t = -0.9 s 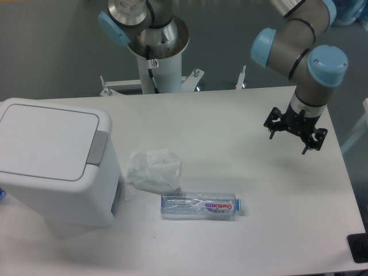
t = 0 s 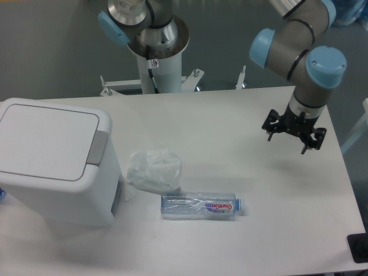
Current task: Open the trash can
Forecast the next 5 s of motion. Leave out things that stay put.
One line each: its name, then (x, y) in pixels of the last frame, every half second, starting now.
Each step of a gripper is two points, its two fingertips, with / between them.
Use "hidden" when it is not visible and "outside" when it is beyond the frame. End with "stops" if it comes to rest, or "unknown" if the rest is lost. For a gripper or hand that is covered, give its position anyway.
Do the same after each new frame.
gripper: (304, 150)/(273, 138) (278, 164)/(247, 154) (261, 180)/(225, 175) (247, 179)/(207, 174) (212, 186)/(171, 180) (179, 173)/(135, 167) (161, 166)/(117, 159) (155, 158)/(113, 151) (149, 159)/(105, 153) (142, 159)/(99, 153) (143, 159)/(101, 153)

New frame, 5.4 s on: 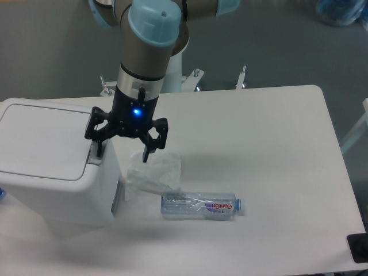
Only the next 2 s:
gripper: (143, 159)/(101, 153) (143, 160)/(101, 154) (144, 159)/(100, 153) (187, 157)/(144, 153) (257, 150)/(219, 147)

